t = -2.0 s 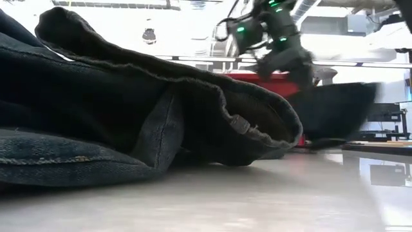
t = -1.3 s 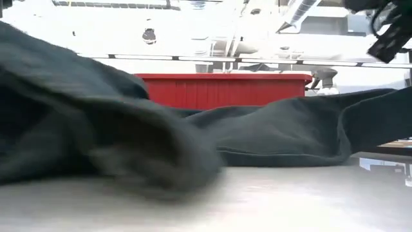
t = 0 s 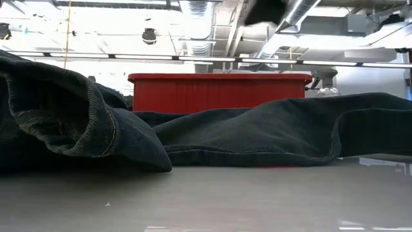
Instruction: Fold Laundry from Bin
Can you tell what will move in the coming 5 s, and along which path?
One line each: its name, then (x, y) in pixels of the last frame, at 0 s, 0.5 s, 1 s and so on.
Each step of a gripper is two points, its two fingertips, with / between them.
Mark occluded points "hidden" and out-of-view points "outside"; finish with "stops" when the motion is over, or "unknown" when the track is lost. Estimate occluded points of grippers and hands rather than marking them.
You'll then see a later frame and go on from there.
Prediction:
dark blue jeans: (180, 124) (180, 124) (180, 125) (183, 125) (183, 124) (183, 123) (183, 122) (185, 123) (188, 125) (191, 124) (193, 120)
robot's right gripper: outside/(221, 27) outside outside/(2, 69) (70, 118)/(95, 119) outside outside (123, 13)/(113, 13) (91, 38)/(78, 34) (116, 93)/(110, 90) (157, 49)/(157, 49) (237, 63)/(237, 63)

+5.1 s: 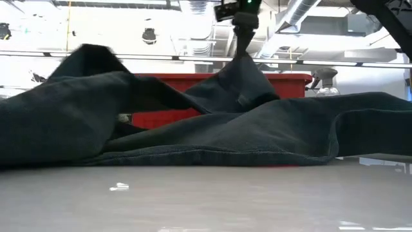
dark blue jeans: (193, 119) (192, 124) (192, 128) (192, 128) (189, 125) (180, 118) (172, 111) (174, 112) (183, 121) (185, 125) (185, 127)
robot's right gripper: (241, 61)/(241, 61) (254, 56)/(256, 56) outside/(233, 0) outside outside outside/(7, 104) (50, 49)/(51, 50) (140, 40)/(140, 40) (146, 78)/(147, 78) (192, 32)/(198, 40) (296, 15)/(284, 29)

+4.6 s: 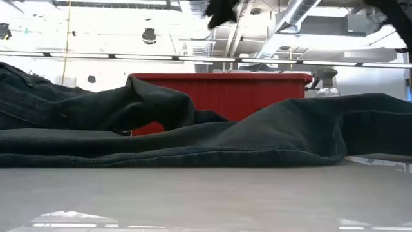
dark blue jeans: (185, 126) (185, 127) (185, 128) (185, 128) (187, 129) (206, 148) (209, 162) stops
robot's right gripper: (214, 14)/(216, 27) (308, 31)/(294, 43) (325, 122)/(299, 123) (306, 180)/(288, 171) (320, 172)/(320, 171) outside outside outside (257, 12)/(264, 34) (253, 15)/(261, 35) (248, 25)/(256, 42)

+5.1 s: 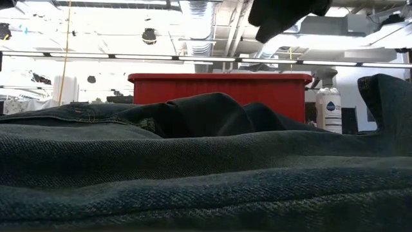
dark blue jeans: (209, 162) (208, 162) (205, 156) (202, 148) (200, 148) (203, 148) (201, 147) (206, 158) (206, 157) (207, 161) (207, 162)
robot's right gripper: (246, 32)/(254, 48) (248, 115)/(254, 118) (271, 113)/(273, 115) (315, 159)/(315, 159) (362, 217)/(362, 217) (366, 221)/(366, 221) (369, 225)/(369, 225) (370, 225)/(369, 225) (340, 195)/(340, 196) (273, 49)/(275, 52) (257, 95)/(255, 92)

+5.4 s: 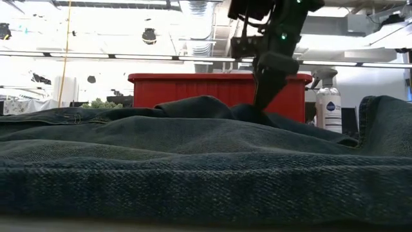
dark blue jeans: (207, 162) (211, 156) (212, 157) (212, 161) (213, 161) (214, 161) (214, 161) (218, 153) (215, 158) (213, 161) (212, 162)
robot's right gripper: (254, 120)/(253, 117) (278, 96)/(278, 96) (264, 54)/(264, 54) (265, 81)/(266, 85) (321, 45)/(317, 53) (352, 111)/(349, 111) (339, 137)/(339, 137) (330, 31)/(330, 31) (339, 69)/(340, 69) (304, 89)/(307, 94) (336, 65)/(341, 73)

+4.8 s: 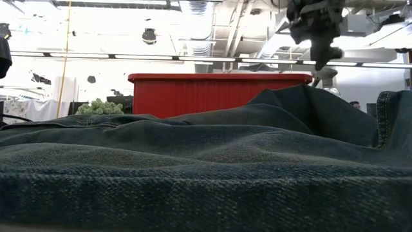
dark blue jeans: (212, 162) (212, 162) (212, 162) (212, 160) (212, 156) (213, 154) (214, 156) (212, 159) (209, 164) stops
robot's right gripper: (317, 65)/(321, 73) (344, 85)/(352, 92) (353, 124)/(360, 129) (342, 93)/(342, 94) outside outside (293, 24)/(293, 24) (315, 12)/(315, 14) outside (305, 14)/(307, 19) (352, 99)/(343, 100)

